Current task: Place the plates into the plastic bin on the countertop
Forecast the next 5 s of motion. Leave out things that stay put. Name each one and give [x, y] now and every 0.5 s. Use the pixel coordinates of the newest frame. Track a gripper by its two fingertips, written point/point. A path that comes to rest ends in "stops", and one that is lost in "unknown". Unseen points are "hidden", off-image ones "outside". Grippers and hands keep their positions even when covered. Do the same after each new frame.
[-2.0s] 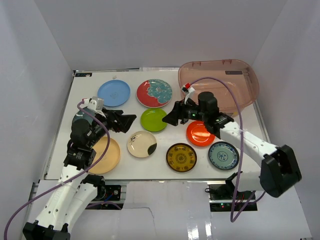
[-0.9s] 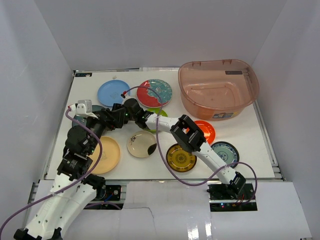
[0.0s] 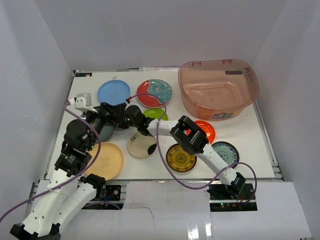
large dark teal plate: [95, 128] [139, 82] [197, 83] [211, 91] [212, 95] [213, 96] stops
red plate with teal flower: [154, 93] [154, 93] [154, 93] [154, 93] [154, 92] [154, 90] [153, 89] [151, 86] [154, 95] [179, 91] [209, 83]
robot's left gripper: [109, 104]/[125, 103] [111, 96]/[126, 95] [134, 110]/[145, 105] [133, 109]/[142, 102] [138, 100]/[145, 95] [142, 94]/[142, 94] [138, 90]/[138, 90] [133, 88]/[133, 88] [136, 97]/[136, 97] [137, 103]/[140, 100] [130, 99]/[142, 104]
robot's right gripper: [110, 123]/[110, 123] [156, 84]/[156, 85] [224, 83]/[224, 84] [223, 92]/[225, 94] [224, 80]/[236, 87] [208, 86]/[219, 91] [185, 97]/[196, 96] [177, 96]/[187, 96] [172, 98]/[178, 99] [173, 96]/[173, 96] [230, 82]/[230, 82]

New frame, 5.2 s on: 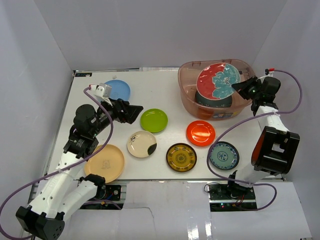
red plate with teal flower: [218, 81] [212, 89] [211, 92] [214, 95] stops
large pale yellow plate: [105, 164] [105, 164] [105, 164] [105, 164] [105, 164] [105, 163] [106, 160] [109, 162] [109, 161] [114, 153] [154, 104]
robot's left gripper: [129, 102]/[142, 106] [129, 103]/[142, 108] [128, 103]/[142, 107] [126, 102]/[140, 105] [108, 103]/[124, 99] [87, 103]/[103, 94] [88, 105]/[105, 97] [93, 105]/[109, 97] [95, 103]/[109, 94] [87, 108]/[97, 96] [90, 113]/[95, 101]
robot's right gripper: [233, 85]/[233, 85] [226, 92]/[226, 93] [220, 90]/[231, 96] [219, 85]/[233, 89] [152, 114]/[153, 114] [111, 143]/[116, 136] [112, 153]/[115, 149] [110, 152]/[115, 143] [117, 147]/[121, 140] [115, 143]/[115, 143] [178, 84]/[178, 84]

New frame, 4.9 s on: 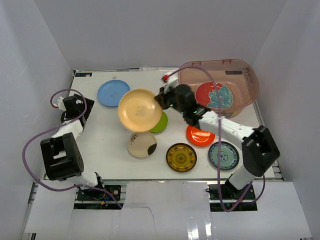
large pale yellow plate: [140, 110] [213, 80] [211, 95] [215, 94] stops
light blue plate: [114, 93] [114, 93] [117, 90] [120, 89] [141, 95] [172, 88] [209, 84] [216, 95] stops
lime green plate: [154, 120] [154, 120] [154, 120] [154, 120] [154, 120] [154, 120] [154, 120] [154, 120] [155, 119] [154, 119] [161, 110]
cream plate with dark patch: [142, 144] [142, 144] [142, 144] [142, 144] [142, 144] [142, 144] [142, 144] [142, 144] [142, 143] [140, 139] [138, 125]
robot's left gripper: [87, 114]/[93, 101] [96, 108]/[101, 97] [105, 99]/[105, 99] [104, 99]/[104, 99] [124, 106]/[124, 106] [122, 111]/[130, 107] [118, 142]/[128, 136] [125, 148]/[133, 143] [131, 145]/[131, 145] [127, 143]/[127, 143] [123, 130]/[123, 130]
robot's right gripper: [155, 98]/[155, 98] [231, 83]/[231, 83] [221, 84]/[233, 89] [170, 97]/[182, 95] [154, 92]/[167, 90] [167, 90]/[167, 90] [238, 88]/[238, 88] [223, 86]/[234, 92] [170, 119]/[175, 119] [163, 118]/[170, 119] [164, 114]/[164, 114]

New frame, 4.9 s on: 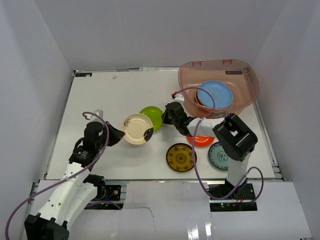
lime green plate: [151, 119] [209, 71] [215, 86] [218, 96] stops
cream plate with dark patch: [138, 128] [140, 108] [174, 88] [209, 77] [213, 93] [219, 95] stops
bright orange plate: [201, 133] [201, 133] [201, 133] [201, 133] [201, 133] [201, 133] [201, 133] [199, 133] [196, 132] [191, 131] [201, 87]
mustard patterned plate with dark rim: [182, 157] [182, 157] [182, 157] [182, 157] [182, 157] [182, 157] [182, 157] [182, 157] [182, 157] [179, 158] [172, 157]
robot's left gripper: [124, 133]/[124, 133] [126, 113]/[126, 113] [162, 84]/[162, 84] [196, 77]/[196, 77] [197, 80]/[209, 79] [162, 109]/[172, 110] [156, 152]/[166, 153] [161, 154]/[170, 155] [166, 153]/[172, 154] [167, 153]/[167, 153] [159, 152]/[159, 152]
robot's right gripper: [163, 116]/[163, 116] [222, 74]/[222, 74] [227, 87]/[235, 93] [238, 68]/[238, 69] [227, 79]/[229, 80] [197, 127]/[201, 127] [203, 139]/[212, 140] [210, 131]/[219, 134] [209, 133]/[210, 133] [205, 131]/[205, 131] [215, 88]/[215, 88]

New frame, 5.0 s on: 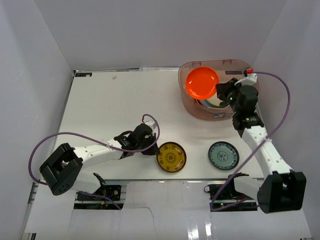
bright orange plate: [202, 83] [217, 93] [219, 95] [219, 95] [219, 95] hidden hidden hidden hidden hidden hidden
mustard patterned plate with dark rim: [171, 157] [182, 127] [205, 86] [216, 83] [219, 95] stops
small blue patterned plate: [223, 155] [223, 155] [223, 155] [223, 155] [223, 155] [223, 155] [222, 156] [216, 159] [203, 124] [207, 80] [214, 85]
robot's left gripper: [159, 152]/[159, 152] [166, 123]/[166, 123] [194, 79]/[194, 79] [200, 79]/[206, 79] [191, 87]/[202, 89] [187, 152]/[197, 156] [205, 154]/[211, 157] [211, 153]/[211, 153] [187, 125]/[187, 125] [192, 78]/[192, 78] [202, 82]/[202, 82]
robot's right gripper: [218, 85]/[218, 85] [223, 89]/[233, 95] [248, 70]/[248, 70] [235, 83]/[235, 83] [230, 89]/[230, 89] [223, 96]/[224, 96] [217, 99]/[218, 99] [216, 99]/[217, 99] [227, 81]/[230, 82] [242, 86]/[248, 88] [237, 88]/[243, 90]

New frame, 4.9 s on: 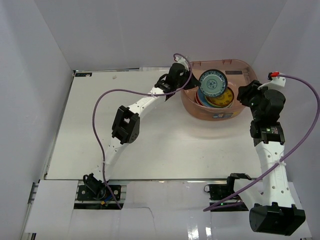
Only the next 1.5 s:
small blue patterned plate: [213, 83] [216, 89] [219, 94] [219, 94]
robot's left gripper: [200, 83]/[200, 83] [202, 83]/[211, 81] [180, 78]/[193, 82] [139, 111]/[154, 116]
robot's right gripper: [240, 87]/[246, 89] [233, 88]/[239, 90] [214, 98]/[226, 99] [203, 117]/[213, 118]

